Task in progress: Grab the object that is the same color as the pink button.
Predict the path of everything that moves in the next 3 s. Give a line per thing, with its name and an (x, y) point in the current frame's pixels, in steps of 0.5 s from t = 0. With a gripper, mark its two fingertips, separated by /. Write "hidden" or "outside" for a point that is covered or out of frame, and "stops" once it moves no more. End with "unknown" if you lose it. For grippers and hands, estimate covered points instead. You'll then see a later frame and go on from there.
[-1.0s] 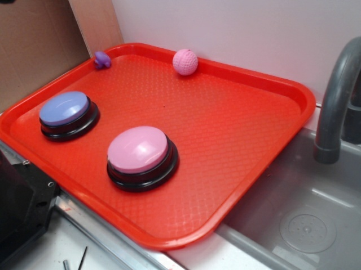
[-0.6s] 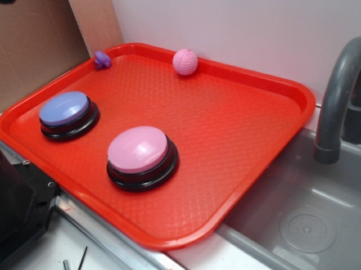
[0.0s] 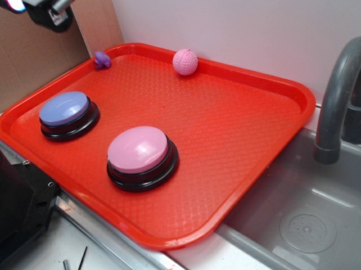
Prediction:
pink dimpled ball: (185, 62) (185, 62) (185, 62) (185, 62) (185, 62) (185, 63) (176, 59)
robot's right gripper: (26, 5)/(59, 18) (67, 26)/(99, 35) (103, 38)/(137, 46) (139, 52)/(171, 59) (171, 62)/(201, 70) (183, 67)/(206, 75) (177, 69)/(194, 74)

